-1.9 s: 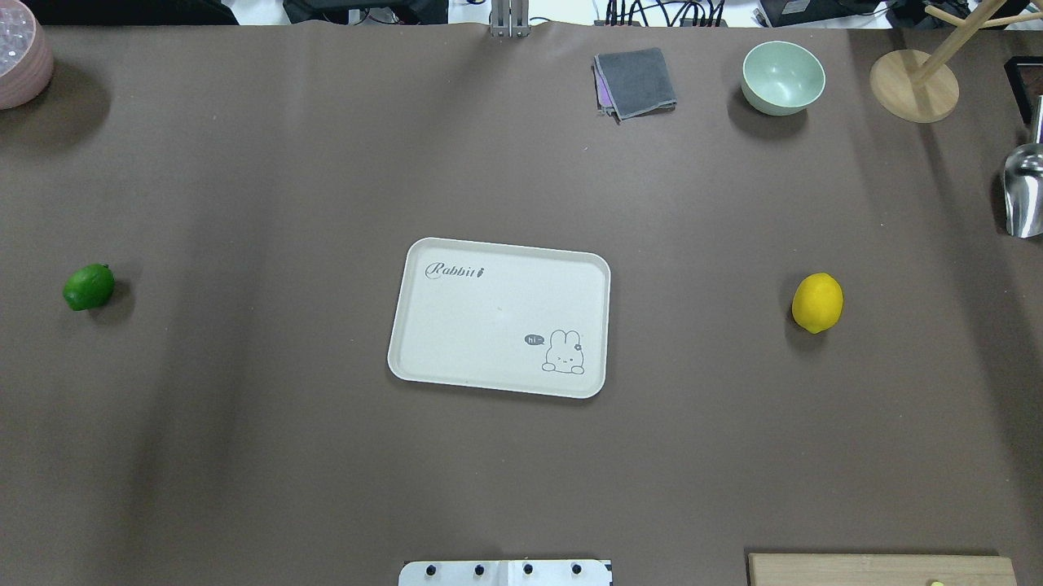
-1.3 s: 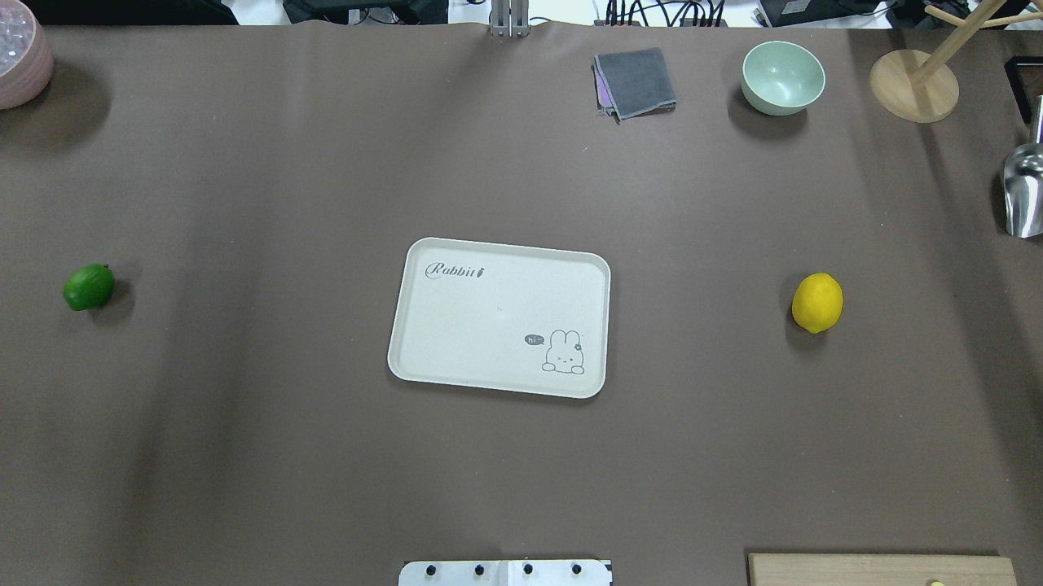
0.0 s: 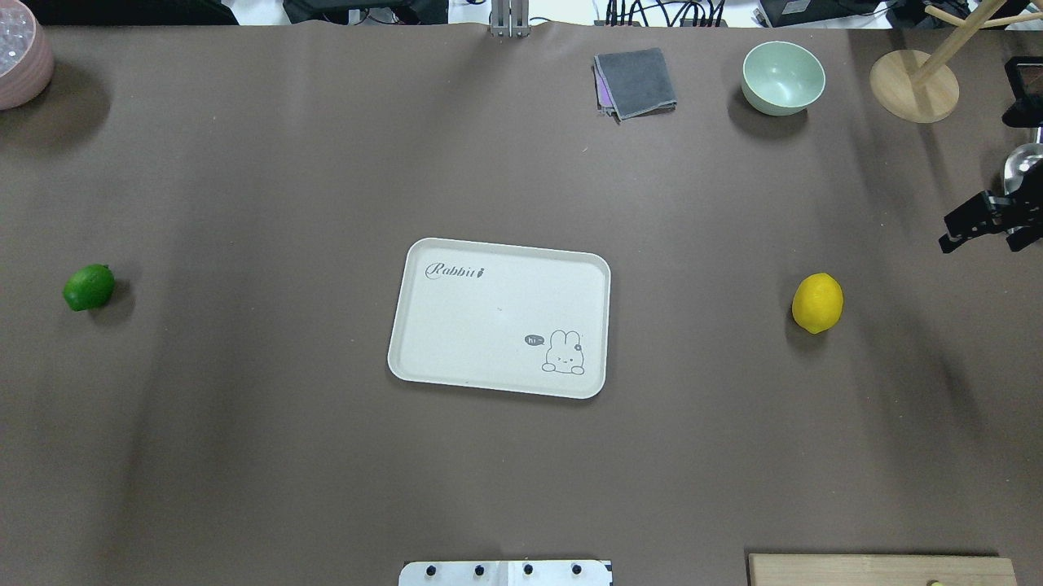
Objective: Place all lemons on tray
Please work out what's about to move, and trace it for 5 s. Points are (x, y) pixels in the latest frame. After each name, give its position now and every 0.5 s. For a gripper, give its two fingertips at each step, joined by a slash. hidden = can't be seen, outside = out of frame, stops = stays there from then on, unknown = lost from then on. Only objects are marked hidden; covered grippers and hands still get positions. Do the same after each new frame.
yellow lemon: (816, 303) (816, 303) (816, 303) (816, 303) (816, 303) (816, 302) (809, 297) (736, 292) (666, 288) (608, 285) (574, 283)
green lemon: (90, 286) (90, 286) (90, 286) (90, 286) (90, 286) (90, 286) (90, 287) (92, 289) (101, 283) (129, 245) (181, 222)
robot's left gripper: outside outside (9, 223)/(68, 231) (43, 246)/(98, 258) (55, 255)/(106, 267) (70, 257)/(119, 268) (69, 268)/(118, 278) (78, 283)/(123, 293) (99, 297)/(125, 301) (108, 270)/(134, 269) (180, 203)/(210, 197)
robot's right gripper: (889, 251)/(953, 253) (838, 270)/(901, 272) (818, 284)/(880, 284) (801, 291)/(862, 290) (790, 302)/(849, 300) (788, 311)/(840, 308) (790, 296)/(833, 294) (719, 289)/(761, 283) (616, 302)/(653, 287) (563, 303)/(597, 284) (552, 282)/(597, 259)

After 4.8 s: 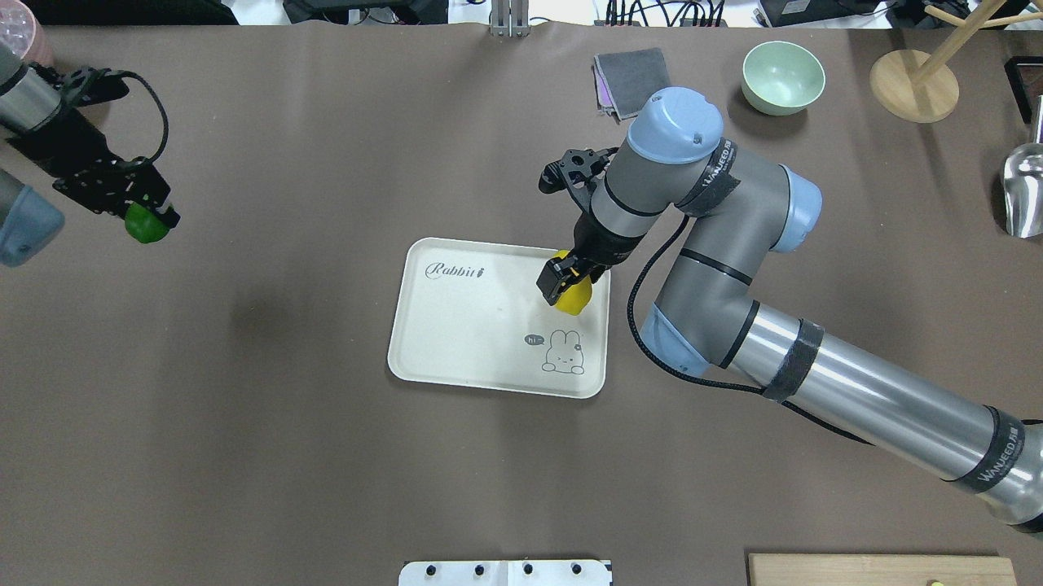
yellow lemon: (570, 283) (581, 283) (590, 282) stops
green lemon: (147, 220) (244, 228) (338, 235) (397, 247) (427, 274) (456, 292) (474, 297) stops
robot's left gripper: (153, 223)/(181, 220) (246, 210)/(278, 201) (337, 245)/(369, 233) (398, 259)/(428, 250) (439, 294)/(469, 288) (437, 300)/(468, 295) (415, 284)/(466, 275) (355, 216)/(404, 212) (235, 166)/(280, 179) (5, 148)/(60, 176) outside
robot's right gripper: (552, 297)/(589, 277) (573, 248)/(620, 228) (663, 233)/(709, 220) (754, 272)/(800, 255) (886, 274)/(930, 252) (981, 251)/(1039, 236) (1041, 231)/outside outside outside outside outside

